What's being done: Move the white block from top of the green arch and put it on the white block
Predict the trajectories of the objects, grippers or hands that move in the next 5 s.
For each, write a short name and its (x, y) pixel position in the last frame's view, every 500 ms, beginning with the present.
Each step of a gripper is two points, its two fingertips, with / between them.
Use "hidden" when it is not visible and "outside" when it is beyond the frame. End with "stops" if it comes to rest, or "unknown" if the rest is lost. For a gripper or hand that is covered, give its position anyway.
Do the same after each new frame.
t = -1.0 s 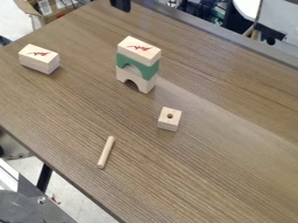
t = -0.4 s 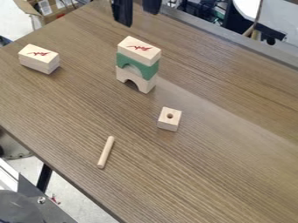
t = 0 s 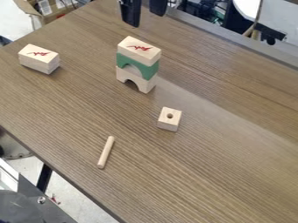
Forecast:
white wooden block with red logo: (139, 51) (139, 51) (139, 51) (139, 51) (138, 51) (131, 40) (113, 33) (79, 32) (45, 32) (40, 35) (35, 43)
black robot gripper: (131, 24)/(157, 13) (127, 34)/(153, 24) (122, 43)/(148, 33) (123, 54)/(146, 42) (125, 61)/(142, 47) (117, 51)/(135, 36) (99, 44)/(117, 29) (65, 43)/(82, 29) (32, 42)/(48, 28) (26, 44)/(44, 30) (21, 52)/(39, 38)

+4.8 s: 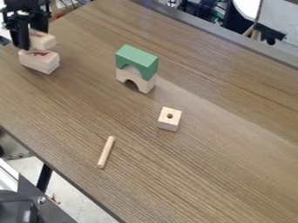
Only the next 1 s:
white wooden block with red logo: (36, 38) (34, 48) (33, 52)
black robot gripper: (21, 47)/(40, 33) (19, 56)/(38, 42) (14, 53)/(35, 41)

